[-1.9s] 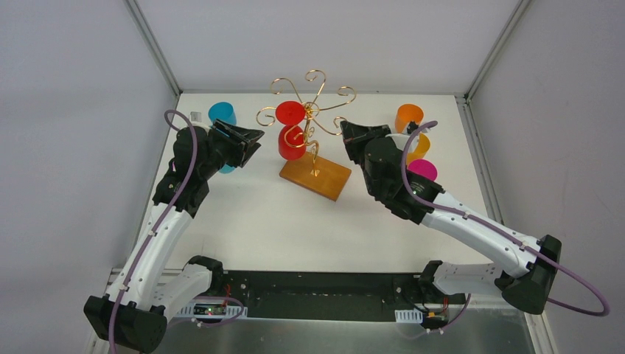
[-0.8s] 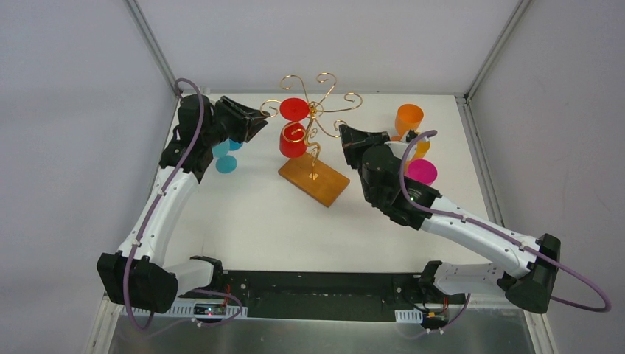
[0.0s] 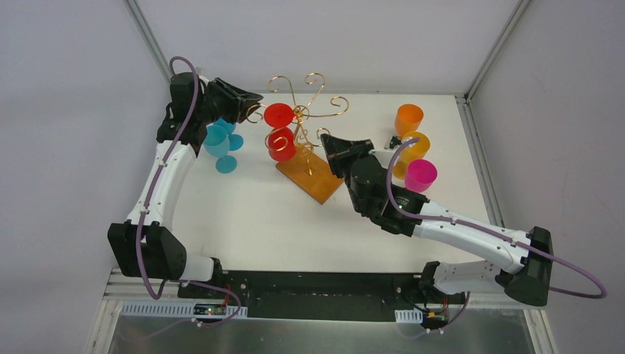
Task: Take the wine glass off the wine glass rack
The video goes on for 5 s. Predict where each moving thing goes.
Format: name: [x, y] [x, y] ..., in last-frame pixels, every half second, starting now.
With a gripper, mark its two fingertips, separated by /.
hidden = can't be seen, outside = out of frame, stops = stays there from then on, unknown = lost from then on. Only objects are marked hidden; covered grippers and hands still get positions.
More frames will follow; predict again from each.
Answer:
robot's left gripper: [259, 102]/[261, 95] [259, 100]/[261, 94] [249, 98]/[251, 91] [242, 113]/[244, 104] [255, 137]/[258, 129] [268, 131]/[270, 124] [266, 123]/[268, 115] [273, 120]/[275, 113] [278, 117]/[280, 112] [279, 116]/[280, 112] [282, 112]/[282, 111]
robot's right gripper: [324, 136]/[324, 136] [324, 134]/[324, 135] [331, 137]/[332, 141] [345, 139]/[347, 148] [358, 146]/[361, 155] [370, 149]/[372, 158] stops

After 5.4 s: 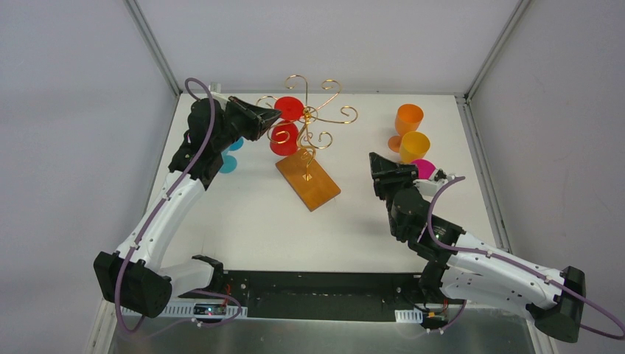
red wine glass: [286, 127] [280, 124] [261, 134] [254, 150] [272, 168] [294, 196] [310, 208] [316, 211] [321, 212] [323, 212] [330, 210]
robot's left gripper: [280, 111]/[280, 111] [273, 110]/[273, 109] [256, 123]/[256, 123] [249, 142]/[249, 142] [267, 169]/[268, 169] [295, 203]/[296, 203] [309, 213]/[309, 213] [318, 222]/[318, 222] [320, 225]/[321, 225] [320, 223]/[323, 228] [300, 215]/[313, 237]
robot's right gripper: [373, 153]/[375, 162] [371, 154]/[373, 162] [371, 156]/[374, 165] [361, 160]/[368, 167] [340, 184]/[351, 188] [335, 196]/[344, 203] [329, 208]/[335, 219] [314, 211]/[319, 223] [314, 219]/[316, 225] [315, 223]/[315, 224] [329, 233]/[329, 233]

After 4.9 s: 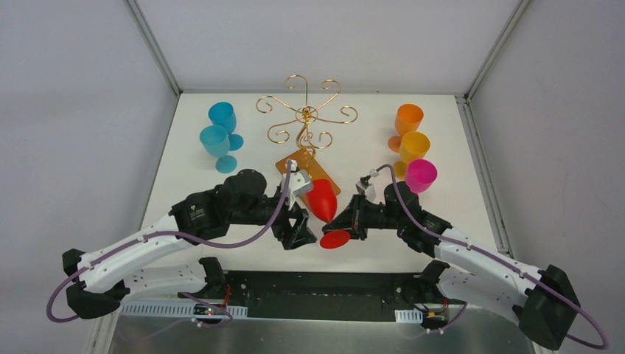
red wine glass: [326, 210] [342, 210] [349, 207] [333, 218] [325, 213] [318, 209] [303, 202] [275, 191] [238, 181] [211, 175] [208, 171]
robot's left gripper: [306, 216]/[317, 238] [295, 211]/[314, 226] [285, 196]/[302, 196] [291, 198]/[301, 190] [291, 201]/[300, 193] [294, 200]/[296, 198] [293, 203]/[293, 203] [262, 188]/[262, 187] [217, 176]/[218, 176] [192, 172]/[192, 171] [187, 165]/[187, 165]
robot's right gripper: [323, 230]/[323, 230] [342, 236]/[342, 236] [356, 229]/[356, 229] [349, 234]/[350, 234] [338, 227]/[338, 227] [332, 221]/[332, 221] [330, 224]/[334, 215] [343, 211]/[359, 193] [355, 194]/[380, 184] [347, 201]/[372, 192] [346, 203]/[370, 195]

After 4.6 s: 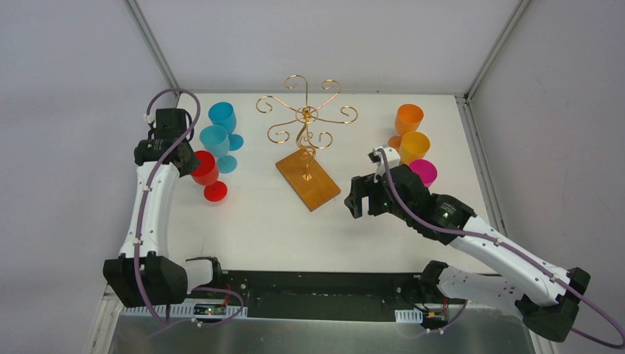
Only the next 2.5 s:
robot's left gripper: [188, 170]/[188, 170] [187, 165]/[188, 164] [189, 167]/[191, 166] [186, 170]/[200, 163] [187, 168]/[207, 157] [227, 172]/[255, 168]
robot's right gripper: [346, 200]/[371, 192] [346, 204]/[370, 197] [347, 205]/[371, 197] [347, 204]/[374, 197] [363, 183]/[393, 185] [379, 175]/[410, 182]

